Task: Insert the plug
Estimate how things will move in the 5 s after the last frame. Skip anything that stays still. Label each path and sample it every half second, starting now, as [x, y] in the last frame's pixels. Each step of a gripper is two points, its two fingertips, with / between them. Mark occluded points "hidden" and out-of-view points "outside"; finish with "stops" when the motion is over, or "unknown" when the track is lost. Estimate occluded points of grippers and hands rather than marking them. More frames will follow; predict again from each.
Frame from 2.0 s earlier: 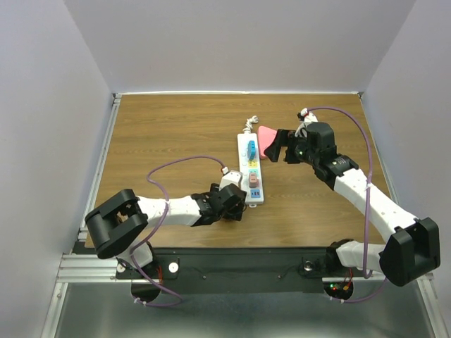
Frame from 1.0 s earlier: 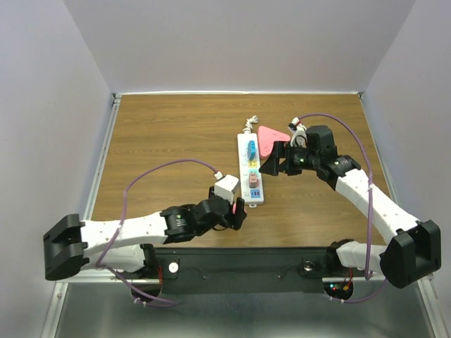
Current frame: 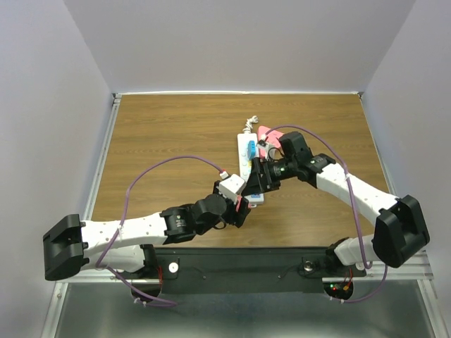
white power strip: [250, 170] [250, 170] [250, 170] [250, 170] [250, 170] [245, 169] [238, 168] [224, 162] [221, 161] stops
flat pink plug: [239, 204] [240, 203] [240, 202] [261, 161] [313, 137] [318, 135] stops
robot's left gripper: [234, 197]/[250, 208] [235, 195]/[251, 205] [233, 193]/[251, 205] [225, 179]/[247, 190] [278, 173]/[296, 189] [274, 176]/[289, 190] [259, 177]/[276, 187] [239, 165]/[257, 174] [255, 134]/[274, 137] [255, 137]/[273, 137] [257, 137]/[271, 137]
robot's right gripper: [241, 195]/[251, 193] [234, 205]/[241, 204] [235, 203]/[237, 203] [256, 159]/[258, 159] [311, 134]/[314, 135] [318, 132]/[321, 133] [317, 132]/[319, 133] stops

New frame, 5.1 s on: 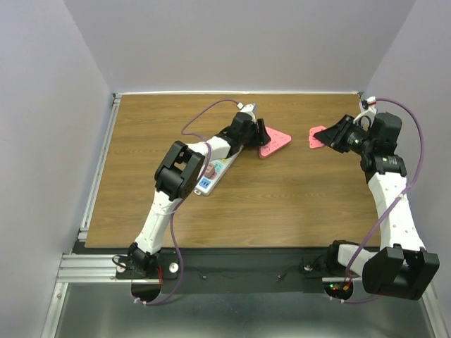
pink triangular socket block: [273, 142] [273, 147] [265, 165] [260, 180] [261, 186] [260, 187] [260, 187] [263, 188] [267, 190] stops
flat pink plug: [317, 137] [314, 140] [304, 149] [293, 163] [285, 177] [277, 173] [275, 170] [275, 170] [280, 172] [283, 174] [282, 175]
robot's left gripper: [259, 140]/[269, 140] [261, 142]/[266, 141] [245, 161]/[251, 160] [246, 180]/[254, 179] [237, 189]/[255, 188] [234, 170]/[255, 174] [236, 173]/[255, 178] [244, 178]/[256, 182] [251, 178]/[254, 179] stops
robot's right gripper: [314, 134]/[317, 135] [314, 134]/[317, 135] [310, 148]/[313, 149] [291, 159]/[294, 161] [282, 176]/[285, 177] [274, 170]/[277, 171] [271, 170]/[274, 172] [273, 166]/[277, 167] [278, 168]/[281, 169] [283, 171]/[286, 172] [280, 171]/[284, 173]

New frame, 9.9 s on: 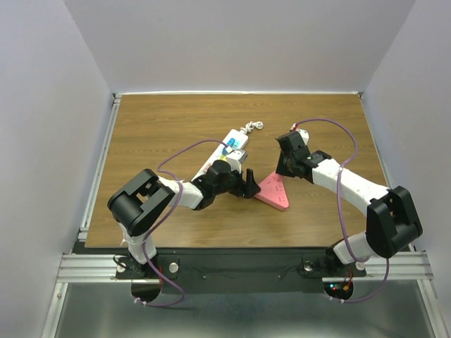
robot's left gripper: [246, 183]/[260, 189] [247, 193]/[261, 197] [254, 197]/[264, 197] [257, 197]/[263, 197] [257, 196]/[259, 195] [255, 192]/[262, 190] [257, 189]/[263, 187] stops

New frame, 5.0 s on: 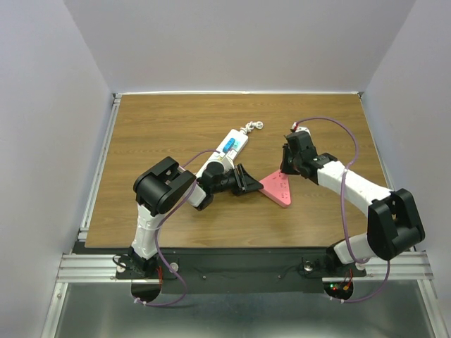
robot's left gripper: [258, 187]/[262, 185] [258, 187]/[262, 185] [258, 187]/[262, 186] [259, 188]/[262, 186] [259, 188]/[263, 186] [259, 188]/[263, 186] [258, 187]/[262, 185] [258, 187]/[262, 185] [259, 186]/[263, 184] [260, 184]/[264, 183] [249, 176]/[262, 174]
robot's right gripper: [282, 167]/[286, 167] [283, 168]/[287, 168] [282, 168]/[286, 168] [281, 169]/[284, 169] [281, 169]/[285, 170] [280, 171]/[283, 172] [278, 170]/[282, 171] [277, 170]/[281, 171] [279, 170]/[282, 171] [275, 177]/[289, 179] [277, 170]/[299, 173]

